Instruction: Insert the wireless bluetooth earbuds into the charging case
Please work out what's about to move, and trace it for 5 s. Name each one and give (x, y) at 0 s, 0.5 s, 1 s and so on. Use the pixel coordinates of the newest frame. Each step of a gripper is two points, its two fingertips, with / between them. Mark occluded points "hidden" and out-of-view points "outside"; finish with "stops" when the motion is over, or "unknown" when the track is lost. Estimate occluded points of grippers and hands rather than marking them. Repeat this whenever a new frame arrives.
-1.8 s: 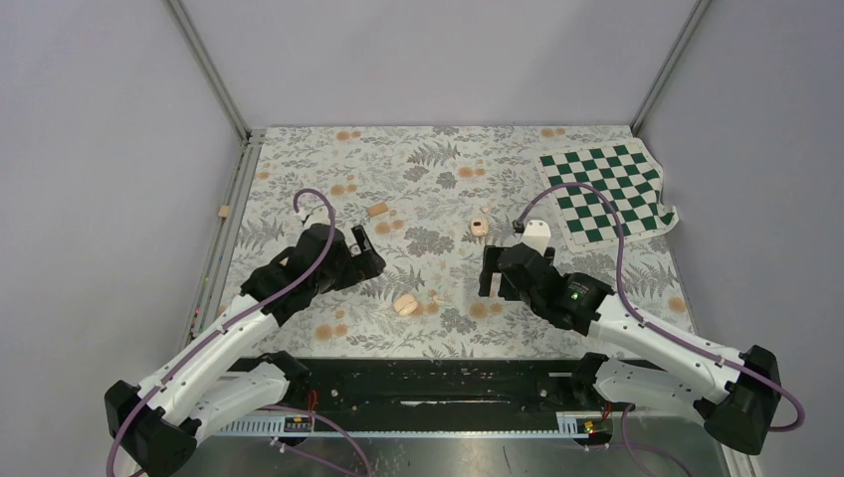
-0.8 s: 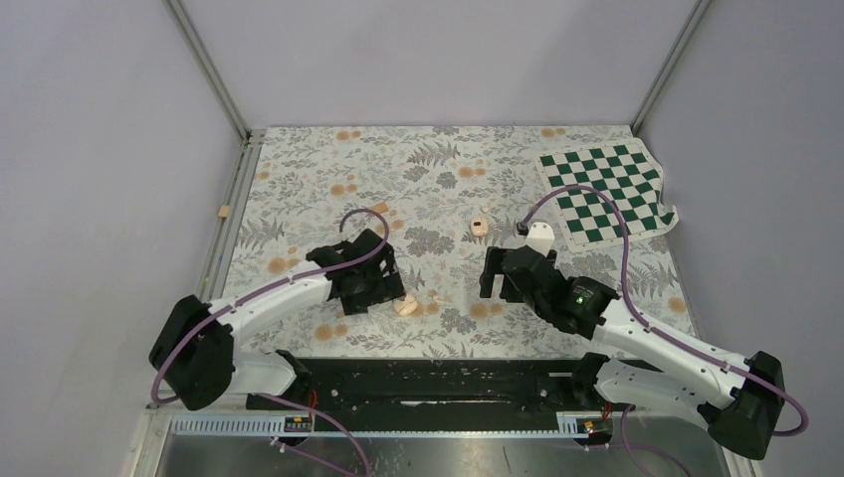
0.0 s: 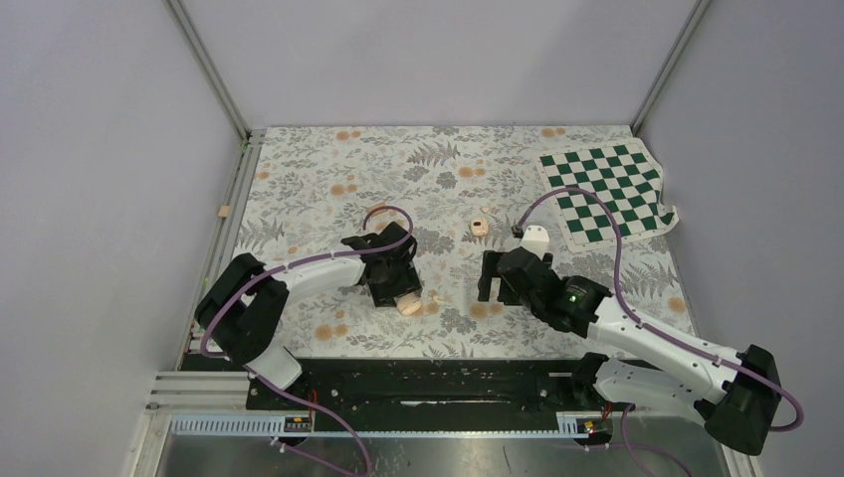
pale pink charging case: (409, 304) (409, 304) (409, 304) hidden hidden hidden hidden hidden hidden (446, 274) (441, 271)
robot's left gripper: (397, 303)/(418, 294) (379, 294)/(415, 286) (389, 282)/(418, 298) (396, 295)/(421, 311) (401, 300)/(417, 308) (403, 272)/(420, 276) (415, 275)/(430, 277) (418, 275)/(432, 278) (410, 275)/(439, 281) (391, 256)/(419, 274) (405, 266)/(422, 301)
robot's right gripper: (480, 283)/(518, 284) (476, 288)/(513, 288) (473, 289)/(510, 289) (473, 288)/(510, 289) (473, 287)/(510, 289) (454, 280)/(484, 287) (433, 259)/(448, 272) (424, 267)/(435, 277) (422, 269)/(428, 275) (445, 263)/(448, 270) (440, 255)/(441, 264)

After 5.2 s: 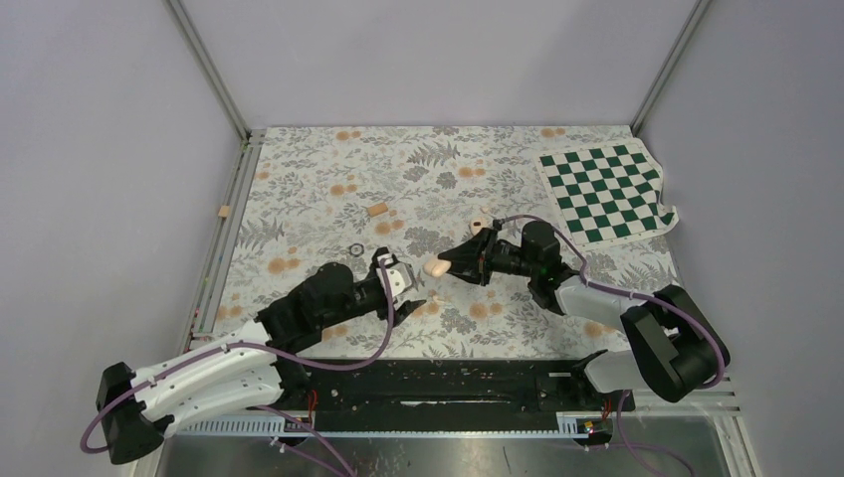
pale pink charging case: (437, 268) (435, 277) (434, 274) (435, 279) (428, 282) (422, 292) (426, 300) (427, 305) (426, 303) (422, 294) (423, 276)
robot's left gripper: (411, 267)/(426, 299) (412, 258)/(427, 285) (421, 267)/(428, 283) (424, 277)/(427, 284) (417, 281)/(421, 288) (414, 298)/(417, 304) (417, 306)/(419, 312) (418, 310)/(419, 316) (419, 309)/(421, 314) (417, 302)/(422, 320) (399, 265)/(415, 280)
robot's right gripper: (439, 256)/(439, 265) (433, 266)/(434, 275) (429, 263)/(430, 274) (430, 253)/(431, 290) (433, 262)/(439, 295) (466, 258)/(484, 256) (452, 302)/(463, 281) (434, 302)/(439, 287) (430, 310)/(433, 298) (428, 304)/(429, 300) (429, 271)/(432, 271)

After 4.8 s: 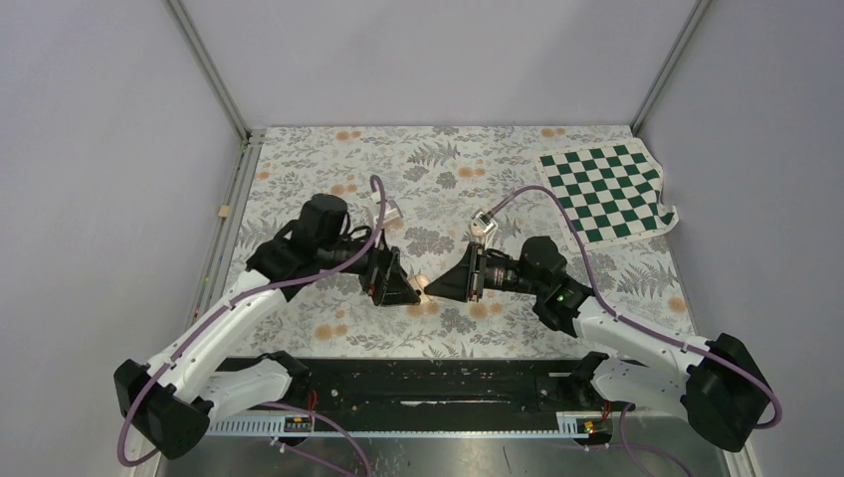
pale pink charging case: (422, 285) (424, 266) (423, 256) (421, 255) (423, 256) stops
robot's left gripper: (408, 277)/(421, 300) (406, 260)/(418, 262) (417, 246)/(416, 244) (420, 251)/(419, 249) stops
robot's right gripper: (425, 289)/(427, 286) (430, 259)/(432, 260) (427, 255)/(429, 257) (425, 254)/(426, 256) (427, 254)/(428, 256) (441, 257)/(448, 265) (453, 258)/(469, 262) (436, 259)/(450, 258) (429, 253)/(432, 255) stops

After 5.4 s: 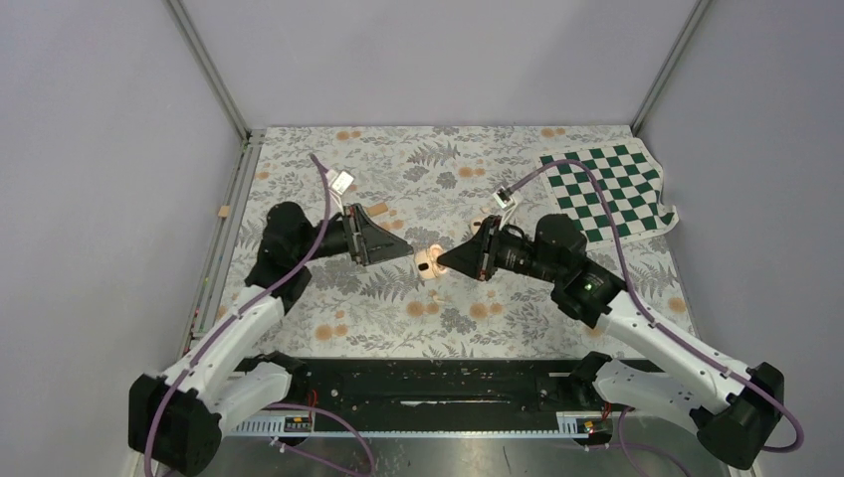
pale pink charging case: (431, 262) (433, 289) (429, 285) (425, 283) (425, 284) (426, 285) (426, 285) (426, 285) (426, 285) (427, 284) (419, 261)
robot's left gripper: (408, 244)/(413, 248) (392, 244)/(404, 254) (406, 256)/(414, 260) (417, 261)/(421, 262) (423, 266)/(427, 268) (424, 269)/(427, 271) (425, 273)/(426, 273) (425, 272)/(427, 272) (426, 269)/(429, 270) (427, 268)/(429, 269) (424, 262)/(425, 263)
robot's right gripper: (439, 258)/(440, 257) (438, 280)/(439, 279) (431, 275)/(431, 274) (427, 273)/(427, 272) (427, 274)/(427, 272) (428, 273)/(428, 272) (428, 272)/(428, 270) (429, 272)/(429, 271) (428, 273)/(429, 272) (429, 277)/(431, 264) (444, 237)/(472, 210)

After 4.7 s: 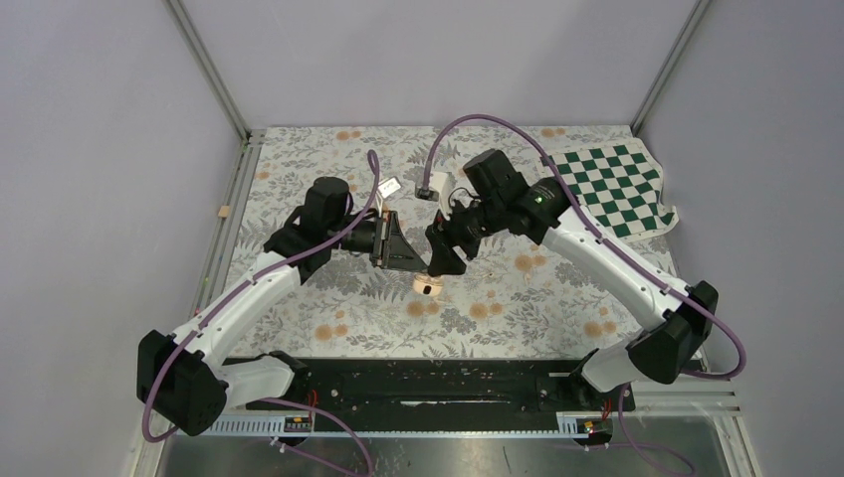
pale pink charging case: (427, 283) (415, 250) (397, 219) (394, 216) (392, 215) (390, 215) (390, 217) (394, 236) (410, 247) stops
robot's left gripper: (427, 268)/(428, 268) (418, 248)/(420, 249) (385, 213)/(388, 213) (380, 209)/(383, 208) (380, 209)/(384, 209) (380, 209)/(384, 209) (379, 212)/(385, 211) (363, 211)/(395, 214) (379, 242)/(401, 247) (392, 248)/(403, 247) (400, 247)/(404, 245)
robot's right gripper: (429, 273)/(437, 250) (461, 207)/(496, 197) (434, 219)/(448, 240) (405, 207)/(417, 229) (397, 209)/(408, 228) (395, 212)/(404, 226) (395, 215)/(401, 224) (399, 231)/(406, 236) (412, 243)/(415, 244) stops

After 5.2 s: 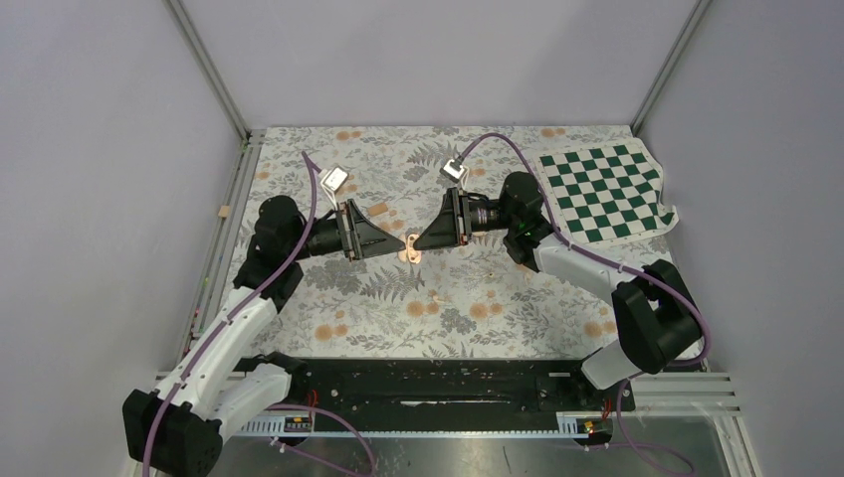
pale pink charging case: (410, 248) (410, 248) (407, 250) (393, 260) (392, 266) (392, 266) (392, 265) (390, 264) (396, 269) (407, 264) (418, 257)
pale pink earbud: (491, 275) (491, 275) (491, 275) (491, 275) (491, 275) (491, 275) (491, 275) hidden hidden hidden (439, 248)
robot's left gripper: (403, 244)/(405, 243) (405, 245)/(406, 243) (404, 248)/(405, 247) (388, 263)/(391, 262) (388, 264)/(390, 262) (387, 263)/(390, 262) (387, 263)/(390, 261) (386, 262)/(389, 260) (391, 266)/(393, 264) (411, 270)/(413, 269) (415, 254)/(417, 252)
robot's right gripper: (413, 245)/(412, 246) (413, 245)/(412, 246) (412, 241)/(417, 244) (479, 233)/(509, 233) (494, 267)/(513, 277) (490, 270)/(503, 280) (486, 270)/(496, 277) (490, 271)/(494, 274) (492, 261)/(492, 262) (462, 239)/(462, 239) (440, 249)/(440, 249)

